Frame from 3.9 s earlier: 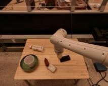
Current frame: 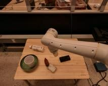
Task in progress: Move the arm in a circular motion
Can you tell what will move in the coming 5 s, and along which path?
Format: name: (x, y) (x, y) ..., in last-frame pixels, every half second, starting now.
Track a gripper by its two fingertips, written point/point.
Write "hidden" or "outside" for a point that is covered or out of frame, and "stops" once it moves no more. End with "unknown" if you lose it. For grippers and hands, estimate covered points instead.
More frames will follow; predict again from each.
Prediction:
robot's right gripper: (54, 50)/(57, 57) (52, 51)/(55, 57) (51, 48)/(54, 54) (50, 46)/(53, 51) (50, 43)/(53, 49) (50, 43)/(54, 49) (50, 47)/(54, 53) (52, 45)/(56, 51) (52, 46)/(55, 53) (52, 47)/(56, 53) (50, 47)/(53, 52)

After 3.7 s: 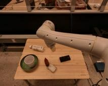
robot's right gripper: (52, 46)/(55, 52) (50, 46)/(54, 52) (51, 47)/(55, 53) (51, 47)/(53, 49) (53, 45)/(53, 46) (55, 45)/(55, 46) (59, 45)/(59, 46) (64, 46)/(64, 46) (76, 49)/(76, 50) (88, 56)/(87, 59) (87, 56)/(85, 62)

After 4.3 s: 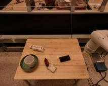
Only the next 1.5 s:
robot's right gripper: (84, 55)/(84, 55) (89, 56)/(87, 61) (82, 57)/(80, 64) (81, 59)/(79, 66)

